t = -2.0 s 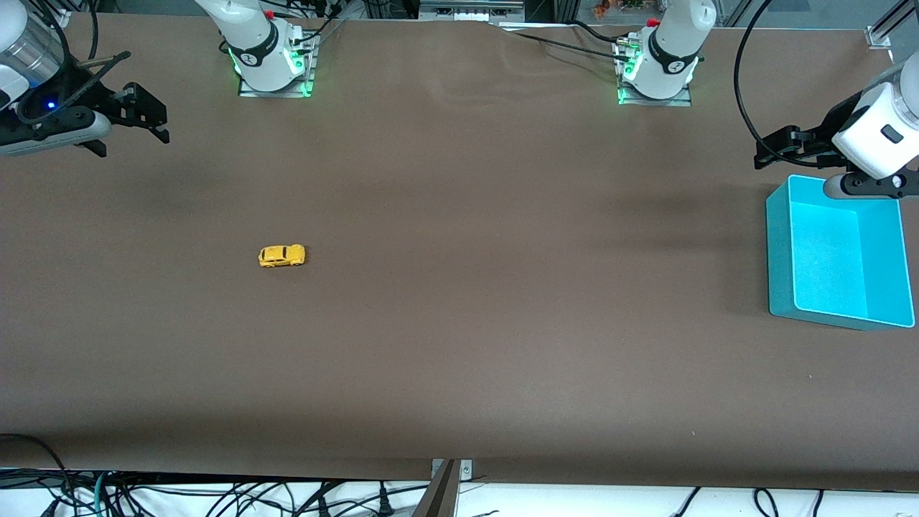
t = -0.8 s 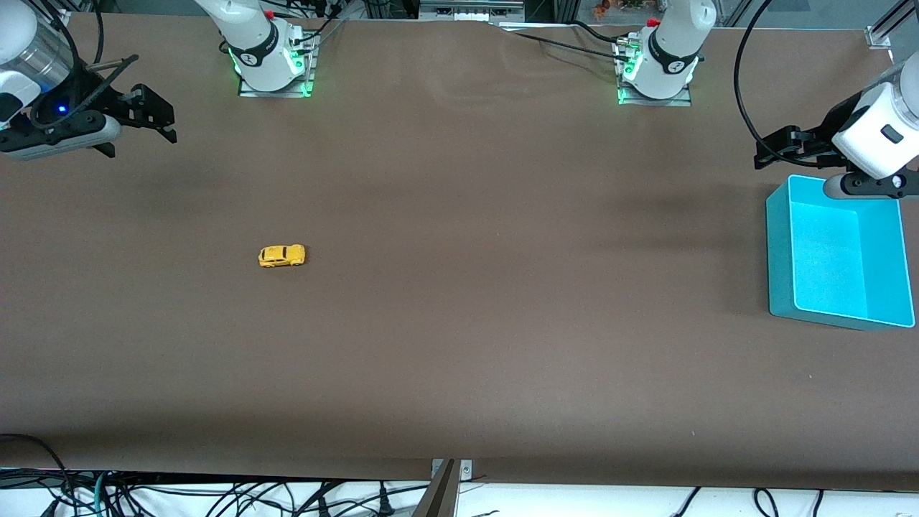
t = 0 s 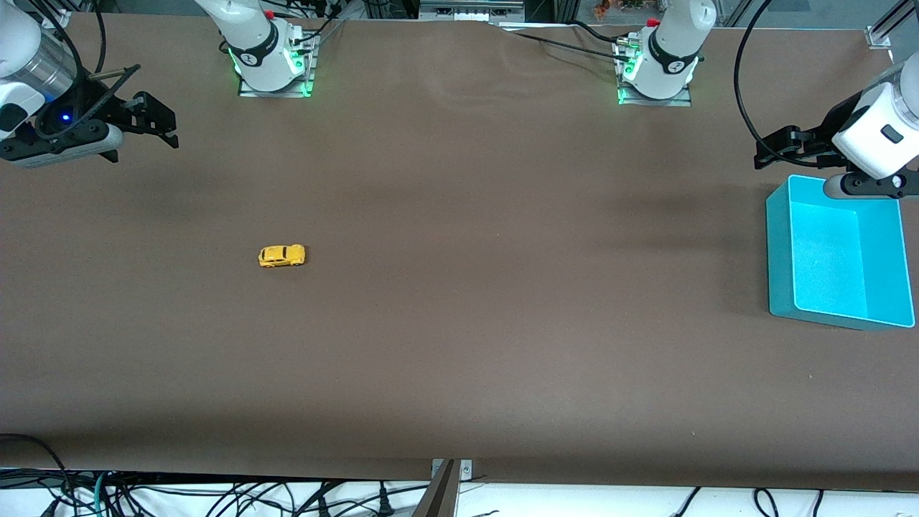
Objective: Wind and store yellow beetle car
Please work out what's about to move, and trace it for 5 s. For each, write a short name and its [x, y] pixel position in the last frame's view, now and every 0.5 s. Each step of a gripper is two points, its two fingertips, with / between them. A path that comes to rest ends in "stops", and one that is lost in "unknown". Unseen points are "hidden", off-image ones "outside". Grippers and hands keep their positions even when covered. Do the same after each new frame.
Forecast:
robot's right gripper: [118, 157]/[174, 144] [130, 169]/[183, 157] [133, 170]/[186, 158] [127, 155]/[181, 142] [123, 150]/[178, 137] [148, 168]/[197, 149] [207, 226]/[234, 190] [259, 256]/[266, 219] [276, 265]/[278, 233] [279, 259]/[280, 244] [280, 258]/[280, 244]

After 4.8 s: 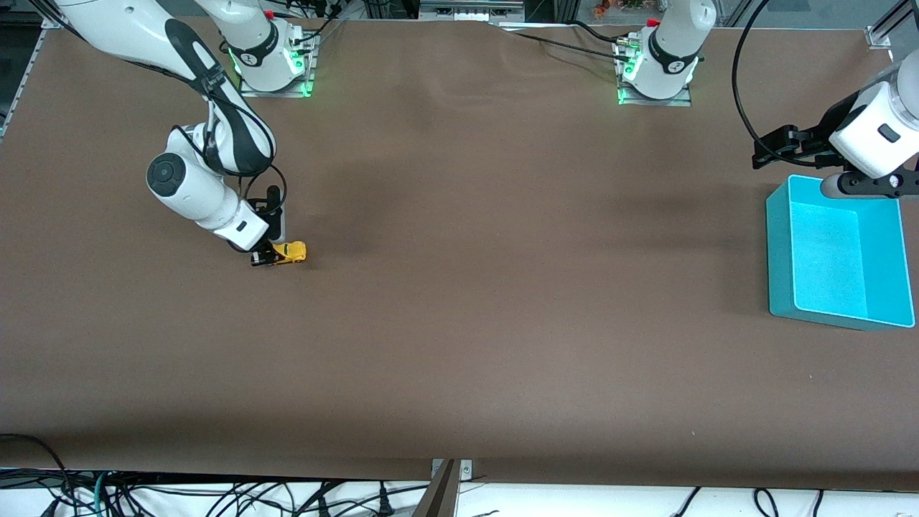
yellow beetle toy car: [284, 253] [270, 255] [254, 257] [230, 256] [212, 255] [281, 246] [425, 230] [558, 214] [642, 204] [668, 201] [668, 201]
robot's left gripper: [757, 162]/[814, 162] [757, 162]/[814, 162] [757, 162]/[814, 162] [757, 161]/[814, 162] [757, 161]/[814, 162] [757, 161]/[814, 162] [751, 164]/[807, 166] [741, 165]/[796, 170] [704, 153]/[746, 181] [693, 162]/[712, 202] [694, 175]/[704, 214]
robot's right gripper: [280, 258]/[280, 244] [277, 259]/[277, 245] [246, 263]/[245, 249] [207, 263]/[207, 249] [202, 262]/[202, 245] [208, 285]/[205, 249] [171, 285]/[178, 241] [128, 224]/[162, 180] [105, 180]/[160, 158] [94, 159]/[151, 148] [94, 158]/[151, 148]

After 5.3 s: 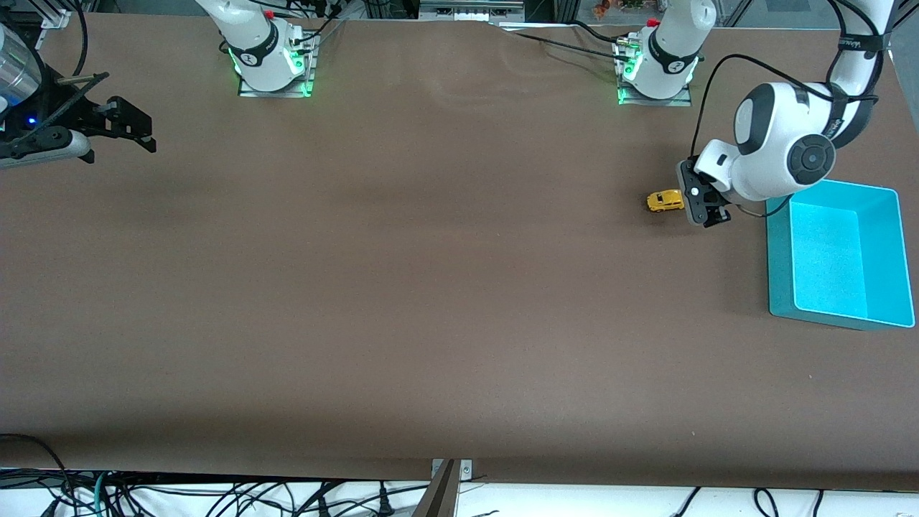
yellow beetle toy car: [668, 201] [668, 201] [668, 201] [668, 201] [670, 203] [675, 206] [679, 210] [727, 216] [776, 223] [822, 230] [814, 241]
robot's left gripper: [686, 176]/[695, 213] [677, 180]/[687, 214] [672, 184]/[682, 217] [666, 191]/[676, 223] [669, 192]/[674, 224] [672, 203]/[675, 219] [680, 200]/[683, 216] [740, 202]/[744, 220] [812, 214]/[814, 232] [824, 224]/[825, 241] [810, 234]/[810, 250]

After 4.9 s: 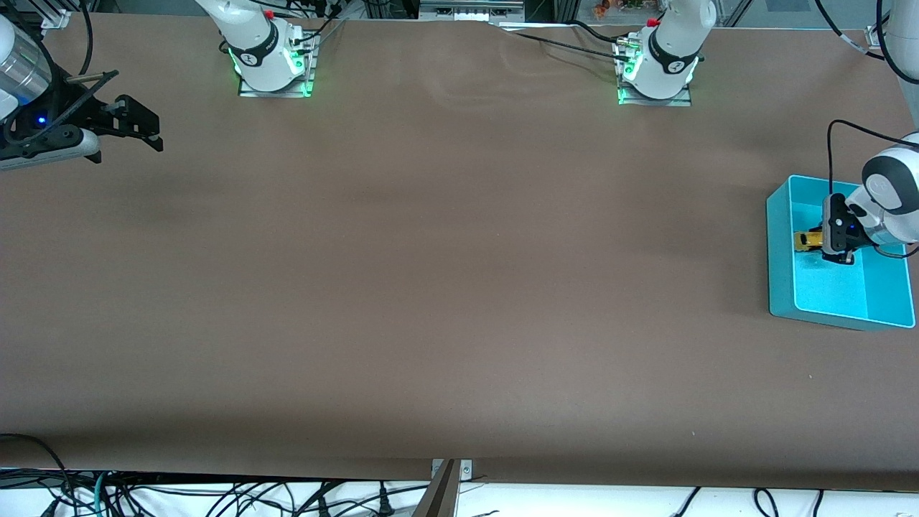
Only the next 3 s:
robot's left gripper: [811, 234]/[811, 250] [812, 233]/[813, 263] [832, 223]/[840, 262] [792, 223]/[809, 264] [741, 219]/[779, 255] [768, 215]/[828, 245] [751, 202]/[815, 215]

